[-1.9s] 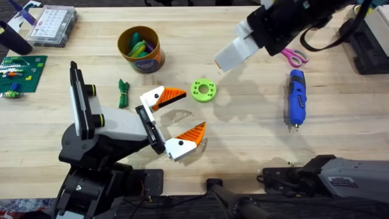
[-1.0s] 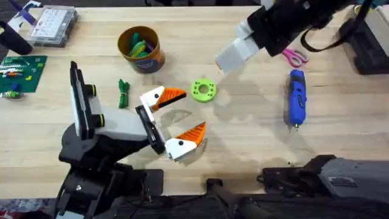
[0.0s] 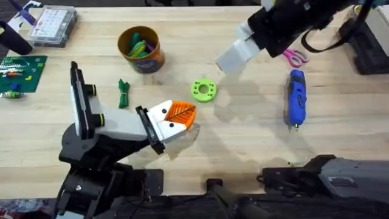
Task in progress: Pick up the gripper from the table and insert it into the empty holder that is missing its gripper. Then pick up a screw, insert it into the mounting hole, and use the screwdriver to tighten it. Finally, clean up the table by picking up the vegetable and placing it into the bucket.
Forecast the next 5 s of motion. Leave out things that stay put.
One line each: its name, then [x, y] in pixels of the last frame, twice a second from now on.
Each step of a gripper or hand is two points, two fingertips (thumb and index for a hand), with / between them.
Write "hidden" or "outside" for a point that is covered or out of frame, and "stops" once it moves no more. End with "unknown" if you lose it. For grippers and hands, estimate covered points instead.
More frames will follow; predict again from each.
blue electric screwdriver: [297, 99] [297, 99] [297, 99] [297, 99] [298, 98] [299, 98] [300, 98] [304, 93] [314, 60] [302, 24] [284, 5]
robot's right gripper: [220, 66]/[246, 46] [251, 64]/[282, 54] [281, 84]/[313, 87] [283, 83]/[311, 90] [282, 84]/[310, 87] [283, 90]/[309, 92] [297, 90]/[299, 90] [298, 92]/[298, 92] [315, 48]/[315, 48] outside outside

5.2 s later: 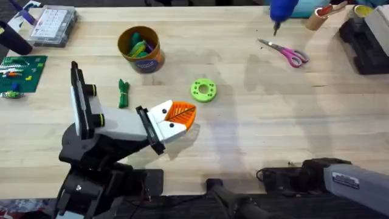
blue electric screwdriver: [283, 2] [251, 1] [218, 3] [184, 4] [153, 13] [125, 27] [131, 40] [130, 41] [134, 49] stops
robot's right gripper: outside outside outside outside outside outside [91, 10]/[91, 10] [96, 17]/[96, 17] [111, 40]/[111, 40] [117, 48]/[117, 48] [115, 45]/[115, 45]

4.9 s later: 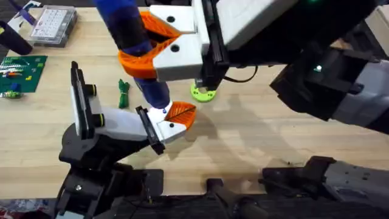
blue electric screwdriver: [134, 51] [133, 51] [132, 54] [134, 55] [135, 54] [137, 48] [143, 47] [141, 51] [140, 51] [138, 55] [137, 54]
robot's right gripper: [116, 46]/[116, 46] [116, 48]/[116, 48] [116, 51]/[116, 51] [119, 53]/[119, 53] [118, 51]/[118, 51] [115, 40]/[115, 40] [125, 41]/[125, 41] [126, 50]/[126, 50] [124, 47]/[124, 47] [123, 52]/[123, 52] [122, 50]/[122, 50]

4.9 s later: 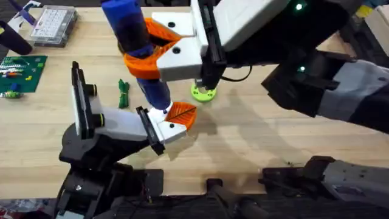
blue electric screwdriver: [137, 54] [137, 54] [137, 54] [136, 54] [135, 55] [136, 55] [137, 55] [138, 56] [139, 56] [157, 37] [176, 19]
robot's right gripper: [122, 50]/[122, 50] [122, 51]/[122, 51] [122, 50]/[122, 50] [121, 51]/[121, 51] [119, 54]/[119, 54] [121, 52]/[121, 52] [122, 53]/[122, 53] [122, 54]/[122, 54] [124, 55]/[124, 55] outside outside

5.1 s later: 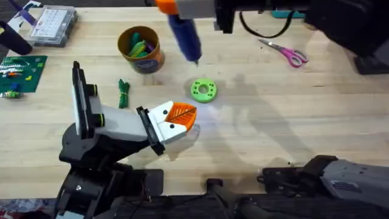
blue electric screwdriver: [179, 15] [207, 27] [226, 38] [230, 41] stops
hand on the left: outside outside outside outside outside outside outside outside outside [62, 87]/[84, 75] [174, 198]/[179, 181]
robot's right gripper: outside [194, 7]/[194, 7] [218, 35]/[218, 35] [218, 42]/[218, 42] [220, 51]/[218, 26] stops

